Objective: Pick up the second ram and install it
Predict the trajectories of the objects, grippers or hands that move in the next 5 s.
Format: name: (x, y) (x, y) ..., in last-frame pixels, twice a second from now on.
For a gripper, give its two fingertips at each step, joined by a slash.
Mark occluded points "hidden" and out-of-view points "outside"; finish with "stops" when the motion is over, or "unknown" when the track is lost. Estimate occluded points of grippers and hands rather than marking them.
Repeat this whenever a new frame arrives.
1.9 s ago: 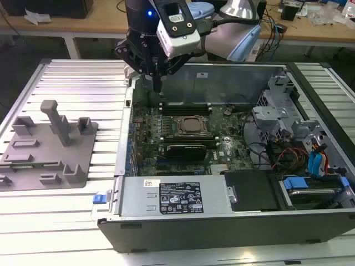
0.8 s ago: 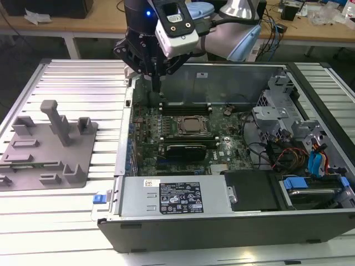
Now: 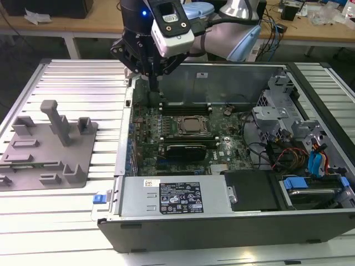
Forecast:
gripper: (152, 98)/(152, 98) (150, 98)/(150, 98) (149, 98)/(149, 98) (147, 98)/(147, 98) (144, 98)/(144, 98) (141, 98)/(141, 98) (140, 98)/(140, 98) (138, 98)/(138, 98) (134, 98)/(134, 98) (130, 98)/(130, 98) (126, 98)/(126, 98)

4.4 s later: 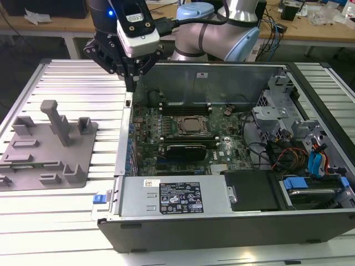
gripper: (131, 98)/(131, 98) (127, 98)/(127, 98) (123, 98)/(123, 98) (121, 98)/(121, 98) (118, 98)/(118, 98) (113, 98)/(113, 98) (111, 98)/(111, 98) (106, 98)/(106, 98) (100, 98)/(100, 98) (93, 98)/(93, 98) (88, 98)/(88, 98)

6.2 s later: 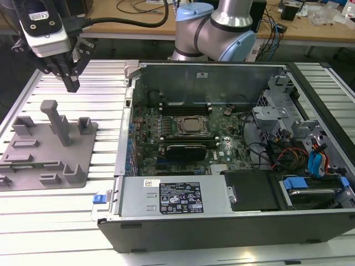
gripper: (74, 98)/(74, 98) (70, 98)/(70, 98) (65, 98)/(65, 98) (60, 98)/(60, 98) (54, 99)/(54, 99) (50, 99)/(50, 99) (45, 100)/(45, 100) (41, 100)/(41, 100) (36, 102)/(36, 102) (32, 104)/(32, 104) (29, 105)/(29, 105)

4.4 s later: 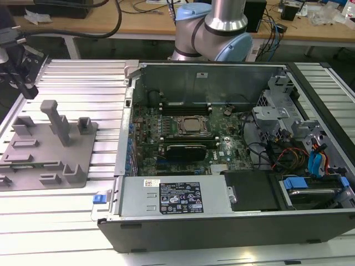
gripper: (33, 104)/(33, 104) (30, 105)/(30, 105) (27, 106)/(27, 106) (24, 107)/(24, 107) (22, 110)/(22, 110) (23, 113)/(23, 113) (23, 117)/(23, 117) (24, 121)/(24, 121) (24, 125)/(24, 125) (21, 126)/(21, 126) (19, 128)/(19, 128)

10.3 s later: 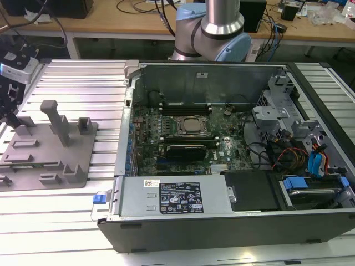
gripper: (15, 131)/(15, 131) (14, 132)/(14, 132) (15, 134)/(15, 134) (14, 136)/(14, 136) (15, 142)/(15, 142) (17, 145)/(17, 145) (18, 148)/(18, 148) (19, 150)/(19, 150) (20, 151)/(20, 151) (20, 153)/(20, 153) (20, 154)/(20, 154)

